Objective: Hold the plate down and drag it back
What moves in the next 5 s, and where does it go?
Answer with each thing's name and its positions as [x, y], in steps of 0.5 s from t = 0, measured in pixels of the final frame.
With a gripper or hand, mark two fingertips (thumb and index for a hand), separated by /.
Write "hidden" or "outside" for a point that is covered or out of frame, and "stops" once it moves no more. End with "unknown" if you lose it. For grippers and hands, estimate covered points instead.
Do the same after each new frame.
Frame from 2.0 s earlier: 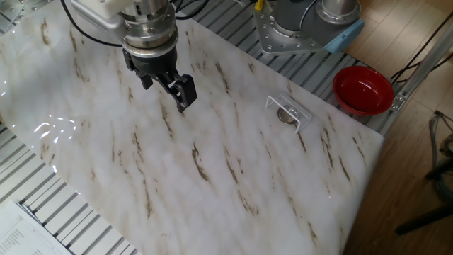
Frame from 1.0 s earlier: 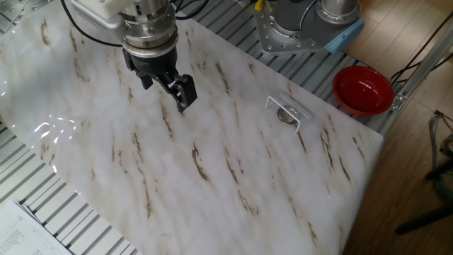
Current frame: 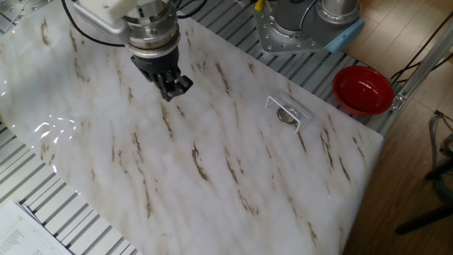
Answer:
gripper: [169, 97]/[169, 96] [180, 104]/[180, 104] [197, 118]/[197, 117] [206, 124]/[206, 124] [201, 121]/[201, 121] [208, 112]/[207, 112] [214, 106]/[213, 105] [228, 119]/[227, 118] [249, 130]/[249, 129] [257, 122]/[257, 122] [278, 119]/[278, 119]

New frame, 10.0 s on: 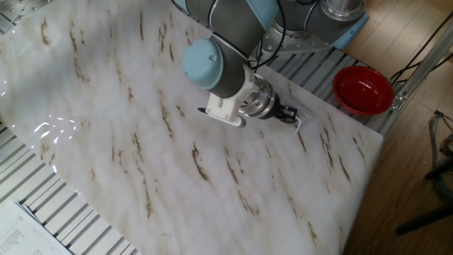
small round metal plate: [287, 114] [282, 115] [279, 117] [277, 119] [277, 119] [277, 119] [277, 119] [273, 121] [264, 125] [253, 129] [251, 130]
gripper: [287, 116]/[286, 116] [280, 120]/[280, 120] [276, 123]/[275, 123] [273, 120]/[273, 120] [277, 120]/[277, 120] [278, 119]/[277, 119] [275, 120]/[275, 120] [271, 121]/[271, 121] [260, 127]/[259, 127] [247, 131]/[247, 131] [255, 121]/[254, 121]

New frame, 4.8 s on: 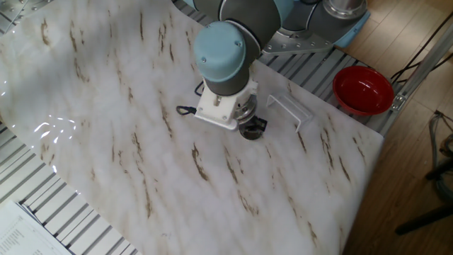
small round metal plate: [251, 130] [251, 130] [250, 130] [249, 130] [247, 132] [241, 135] [236, 138] [232, 140] [232, 140] [232, 139] [270, 120]
human hand: outside outside outside outside outside outside outside outside outside [236, 145]/[239, 137] [270, 129]/[275, 123]
gripper: [247, 129]/[246, 129] [263, 116]/[262, 116] [271, 118]/[271, 117] [269, 121]/[269, 121] [259, 127]/[258, 127] [234, 135]/[233, 135] [218, 143]/[218, 143] [228, 133]/[227, 133] [221, 137]/[220, 137] [217, 146]/[217, 146] [236, 125]/[228, 122]

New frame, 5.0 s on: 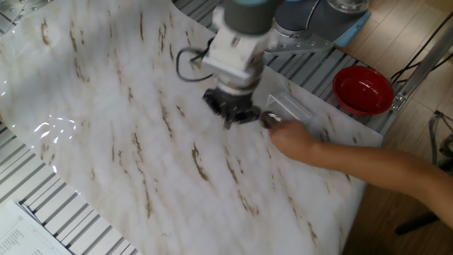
small round metal plate: [270, 120] [281, 117] stops
human hand: [270, 129]/[275, 123] [284, 170]/[284, 163] [299, 196]/[302, 192] [298, 196]/[299, 192] stops
gripper: [233, 127]/[226, 124] [247, 115]/[246, 114] [254, 122]/[254, 122] [255, 131]/[254, 131] [253, 135]/[252, 135] [252, 128]/[251, 128] [252, 133]/[252, 133] [263, 130]/[262, 130] [272, 123]/[271, 123] [280, 121]/[280, 121] [281, 119]/[281, 119]

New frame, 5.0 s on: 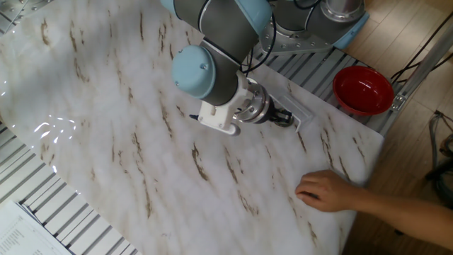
small round metal plate: [283, 117] [283, 117] [283, 117] [283, 117] [279, 119] [274, 123] stops
gripper: [281, 119]/[281, 119] [281, 118]/[280, 118] [280, 117]/[280, 117] [282, 118]/[282, 118] [282, 121]/[281, 121] [275, 124]/[275, 124] [265, 129]/[265, 128] [260, 128]/[260, 128] [273, 124]/[273, 124] [279, 118]/[279, 118] [284, 119]/[283, 119]

